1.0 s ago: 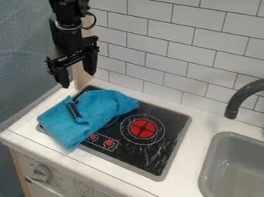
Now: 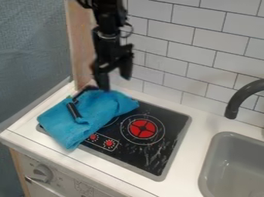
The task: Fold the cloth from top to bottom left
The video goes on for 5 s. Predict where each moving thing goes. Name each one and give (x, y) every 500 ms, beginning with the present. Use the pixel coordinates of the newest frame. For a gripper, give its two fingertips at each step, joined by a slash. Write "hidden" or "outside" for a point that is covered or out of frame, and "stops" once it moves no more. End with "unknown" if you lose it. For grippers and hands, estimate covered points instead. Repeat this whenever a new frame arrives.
blue cloth: (85, 116) (85, 116) (85, 116) (86, 115) (91, 113) (90, 108) (80, 111) (70, 115) (67, 118) (65, 119) (68, 118)
black robot gripper: (106, 91)/(127, 79) (116, 102)/(137, 94) (118, 106)/(134, 99) (122, 106)/(130, 101) (127, 102)/(134, 97) (111, 82)/(118, 77) (80, 93)/(88, 88) (50, 109)/(58, 103) (41, 130)/(49, 125) (39, 133)/(47, 127) (35, 137)/(49, 125)

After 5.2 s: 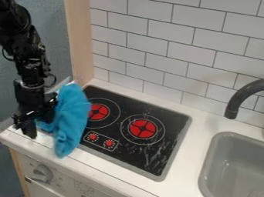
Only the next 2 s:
blue cloth: (69, 117) (76, 113) (76, 109) (69, 110) (64, 112)
black robot gripper: (33, 138)/(50, 123) (34, 121)/(56, 102) (33, 98)/(57, 78) (31, 84)/(54, 65) (29, 81)/(52, 61)

